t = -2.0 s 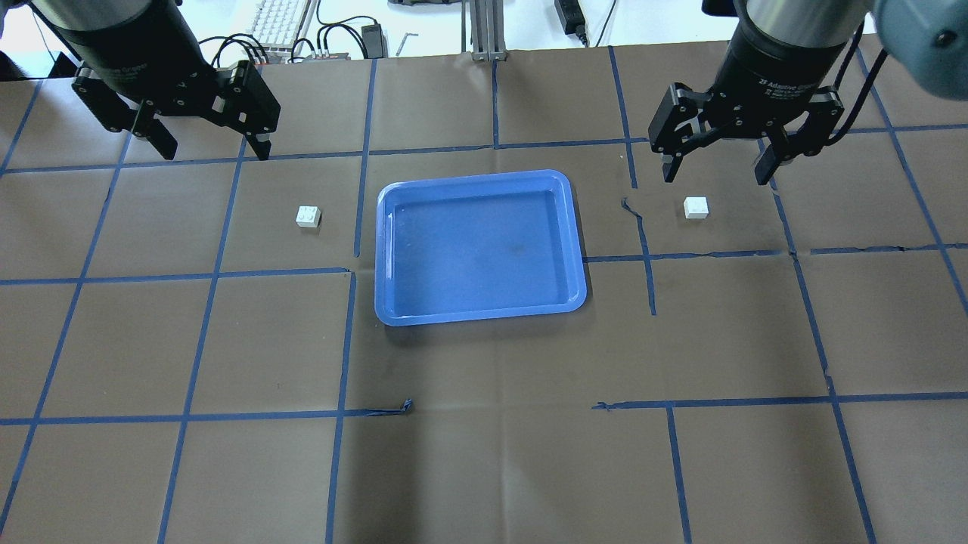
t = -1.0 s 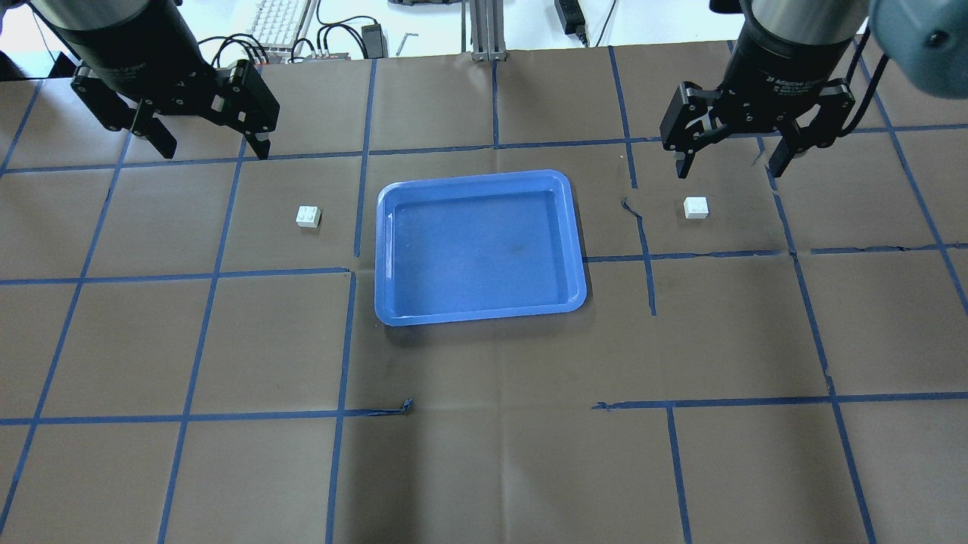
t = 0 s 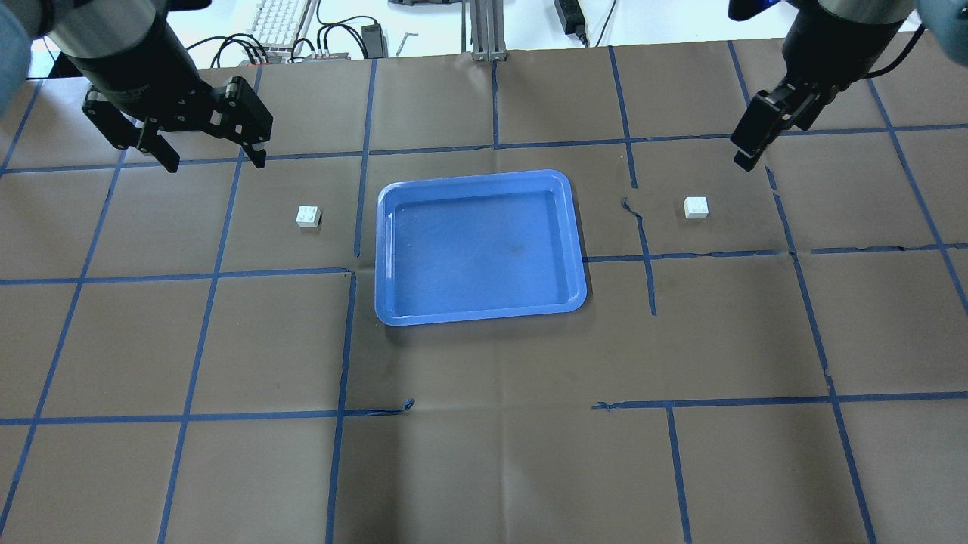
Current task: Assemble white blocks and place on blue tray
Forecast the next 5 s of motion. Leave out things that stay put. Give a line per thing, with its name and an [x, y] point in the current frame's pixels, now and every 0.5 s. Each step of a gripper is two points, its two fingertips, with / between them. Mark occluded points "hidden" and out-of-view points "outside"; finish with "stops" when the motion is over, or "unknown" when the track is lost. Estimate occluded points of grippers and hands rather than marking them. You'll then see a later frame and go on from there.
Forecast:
white block: [309, 218] [309, 218] [309, 218] [309, 218] [307, 218] [308, 208] hidden hidden [467, 254] stops
white block: [696, 207] [696, 207] [696, 207] [696, 207] [696, 207] [696, 207] [696, 207] [697, 206] [699, 206] [712, 178] [707, 165]
robot's left gripper: [181, 166]/[260, 162] [224, 188]/[286, 184] [264, 203]/[315, 202] [279, 213]/[326, 215] [292, 217]/[319, 220] [305, 206]/[323, 209] [404, 206]/[419, 217] [450, 228]/[455, 246] [463, 243]/[464, 261] [464, 243]/[466, 263] [452, 190]/[457, 238]
robot's right gripper: [746, 165]/[797, 128] [788, 155]/[789, 101] [775, 148]/[758, 96] [751, 169]/[735, 121] [719, 203]/[706, 159] [712, 225]/[700, 182] [710, 234]/[698, 193] [706, 228]/[698, 195] [704, 215]/[700, 198] [718, 187]/[715, 169] [720, 175]/[716, 155]

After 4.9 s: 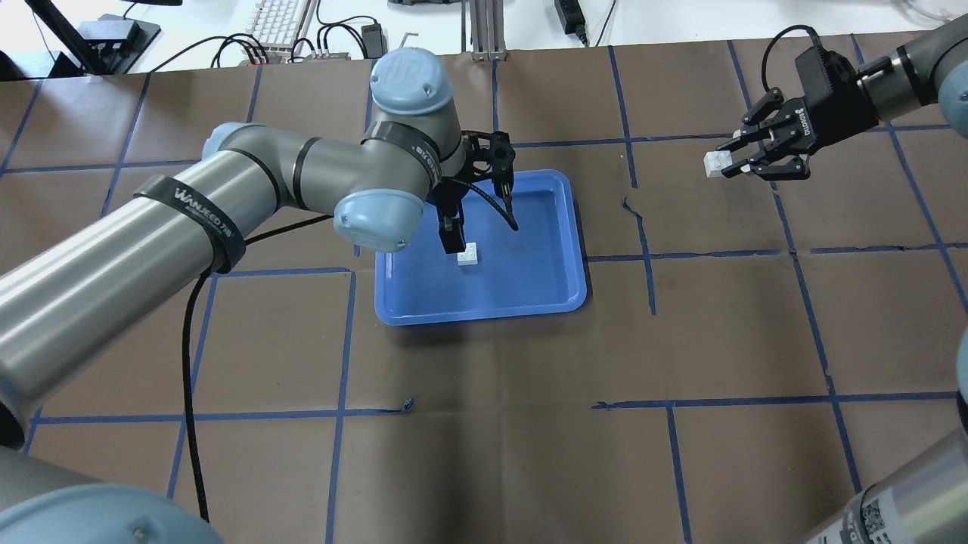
white block: [717, 163] [676, 171] [617, 189] [556, 208] [510, 225] [497, 238] [495, 243] [491, 245] [488, 247] stops
robot's left gripper: [457, 204]/[461, 248] [419, 146]/[434, 200] [305, 140]/[356, 182] [236, 149]/[315, 157] [234, 151]/[315, 146] [225, 150]/[307, 143] [220, 148]/[302, 141] stops
robot's right gripper: [723, 175]/[719, 156] [678, 182]/[673, 162] [605, 189]/[599, 169] [544, 211]/[541, 191] [513, 232]/[511, 214] [502, 247]/[500, 228] [499, 251]/[497, 234] [496, 255]/[494, 238] [493, 254]/[492, 237] stops

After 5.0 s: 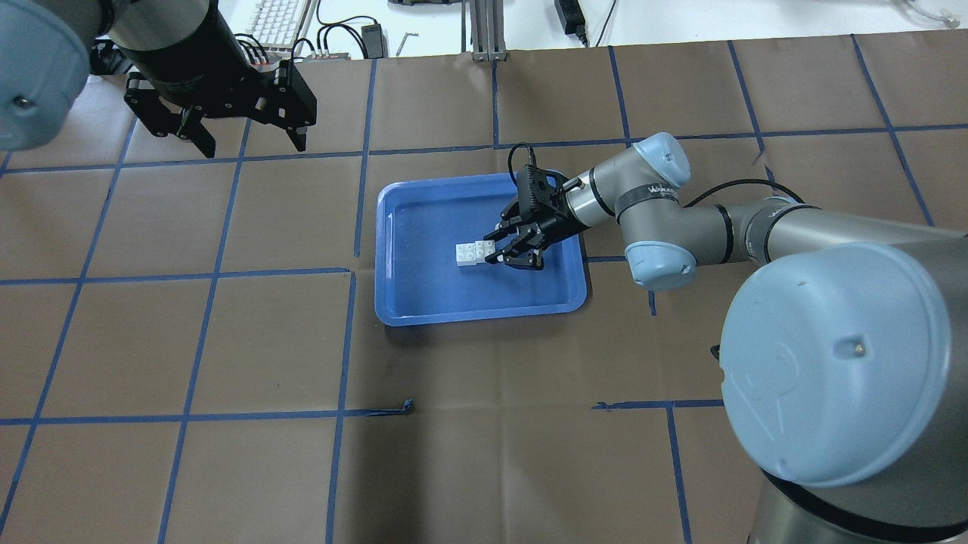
robot's right gripper: [489, 260]/[488, 242] [489, 261]/[488, 244] [488, 261]/[487, 244] [488, 261]/[487, 243] [488, 260]/[487, 243] [488, 260]/[487, 243] [489, 263]/[488, 240] [490, 261]/[490, 229] [509, 228]/[517, 184] [546, 218]/[565, 177] [595, 195]/[630, 157]

